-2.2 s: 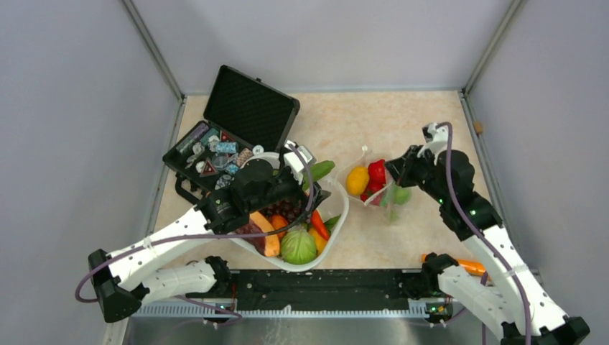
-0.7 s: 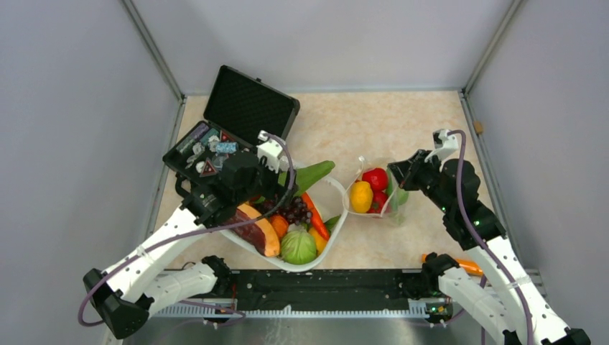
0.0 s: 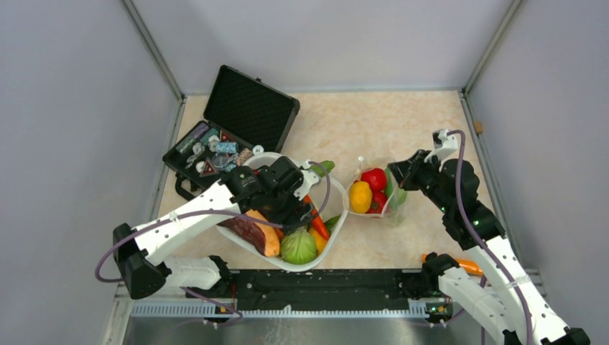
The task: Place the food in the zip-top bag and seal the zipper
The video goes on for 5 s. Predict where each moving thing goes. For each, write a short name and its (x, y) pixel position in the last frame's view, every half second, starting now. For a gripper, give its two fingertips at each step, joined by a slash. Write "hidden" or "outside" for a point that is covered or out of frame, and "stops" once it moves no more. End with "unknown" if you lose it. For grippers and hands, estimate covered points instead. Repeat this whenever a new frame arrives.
robot's left gripper: (277, 211)/(294, 230) (275, 212)/(292, 230) (278, 216)/(294, 234) (285, 220)/(288, 224) (293, 207)/(294, 207) (288, 185)/(307, 200) (255, 153)/(282, 160) (263, 166)/(280, 169) (266, 171)/(285, 177) (268, 175)/(285, 179) (271, 171)/(277, 172)

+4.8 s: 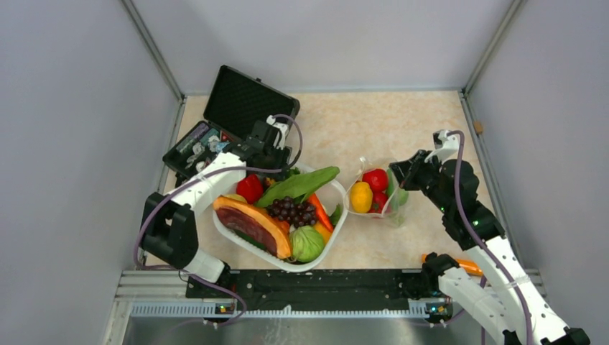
robot's left gripper: (269, 173)/(285, 177) (264, 165)/(280, 169) (270, 176)/(292, 183) (269, 175)/(286, 180) (264, 174)/(287, 181) (267, 174)/(290, 181) (276, 175)/(286, 178) (272, 175)/(276, 176) (251, 174)/(274, 178) (240, 187)/(264, 187) (250, 181)/(263, 180)

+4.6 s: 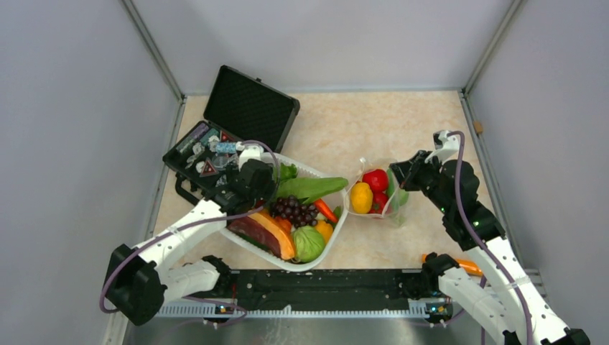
clear zip-top bag with toy food: (378, 191) (378, 191) (378, 191) (376, 191) (375, 192) (373, 192) (377, 190) (382, 192) (386, 192) (393, 192) (394, 193)
red bell pepper: hidden hidden (260, 178) (295, 173) (341, 181) (368, 178) (375, 181) (379, 187) (384, 187) (390, 189) (392, 190)
robot's left gripper: (241, 186)/(267, 185) (248, 180)/(263, 178) (251, 174)/(266, 173) (268, 157)/(282, 160) (338, 173)/(345, 184) (367, 171)/(375, 182) (368, 171)/(385, 187) (350, 161)/(370, 183) (343, 182)/(361, 198) (354, 181)/(367, 193) (362, 185)/(371, 197)
robot's right gripper: (391, 164)/(392, 164) (391, 164)/(392, 164) (391, 164)/(391, 164) (389, 164)/(390, 164) (387, 164)/(388, 164) (383, 163)/(383, 163) (381, 161)/(381, 161) (394, 163)/(394, 164) (401, 165)/(401, 165) (410, 166)/(410, 166) (412, 167)/(412, 167)

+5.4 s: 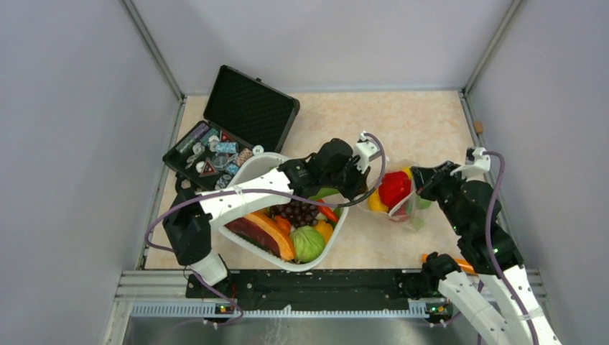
clear zip-top bag with toy food: (398, 193) (392, 188) (384, 182) (383, 193) (381, 193) (380, 192) (381, 193) (381, 193) (380, 190) (381, 187) (389, 180)
robot's left gripper: (367, 191)/(367, 191) (371, 177)/(371, 177) (381, 154)/(381, 154) (382, 158)/(382, 158) (371, 157)/(371, 157) (373, 157)/(373, 157) (375, 158)/(375, 158) (381, 160)/(381, 160) (383, 159)/(383, 159) (379, 150)/(383, 164) (379, 143)/(386, 167)
robot's right gripper: (412, 167)/(413, 167) (412, 169)/(413, 169) (407, 177)/(407, 177) (397, 178)/(403, 178) (417, 149)/(433, 148) (433, 131)/(452, 135) (410, 156)/(424, 144) (407, 165)/(415, 143) (400, 172)/(401, 165) (406, 160)/(406, 160) (412, 159)/(412, 159)

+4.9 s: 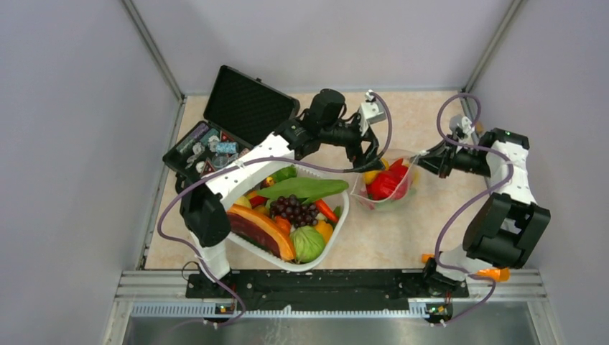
clear zip-top bag with toy food: (386, 181) (397, 178) (399, 177) (400, 176) (400, 177) (398, 181) (395, 186) stops
red bell pepper: (387, 183) (400, 179) (403, 177) (405, 176) (406, 177) (404, 179) (399, 184) (398, 186) stops
robot's left gripper: (378, 143)/(385, 167) (376, 145)/(383, 170) (395, 148)/(399, 179) (393, 139)/(406, 168) (392, 140)/(404, 169) (390, 148)/(396, 163) (383, 138)/(393, 166) (380, 141)/(385, 169) (377, 138)/(381, 168) (383, 141)/(384, 171) (383, 148)/(384, 175)

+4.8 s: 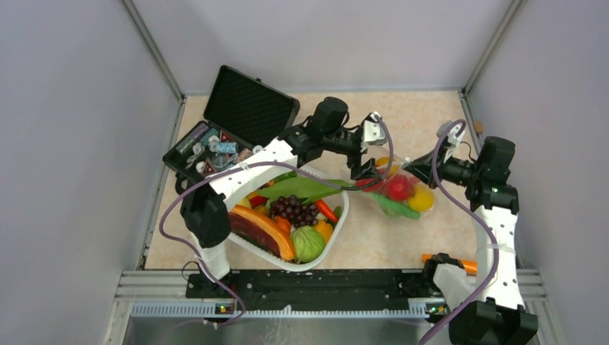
clear zip-top bag with toy food: (396, 187) (400, 192) (398, 192) (390, 196) (390, 198) (391, 199) (392, 201) (392, 200) (389, 183) (386, 175) (383, 181)
red bell pepper: (400, 189) (402, 189) (401, 191) (393, 195) (394, 197) (394, 198) (393, 199) (392, 198) (393, 181) (391, 171) (391, 177)
robot's left gripper: (383, 146)/(383, 176) (382, 155)/(383, 168) (381, 143)/(384, 171) (375, 141)/(378, 171) (383, 143)/(382, 174) (386, 147)/(382, 175) (387, 157)/(383, 178) (386, 168)/(386, 168) (385, 153)/(385, 153) (386, 148)/(386, 148) (386, 154)/(386, 154)
robot's right gripper: (402, 165)/(402, 165) (403, 164)/(403, 164) (400, 165)/(401, 165) (399, 167)/(399, 167) (397, 171)/(397, 171) (395, 172)/(396, 172) (395, 172)/(396, 172) (396, 171)/(396, 171) (398, 164)/(402, 157) (400, 157)/(408, 148) (401, 157)/(405, 152)

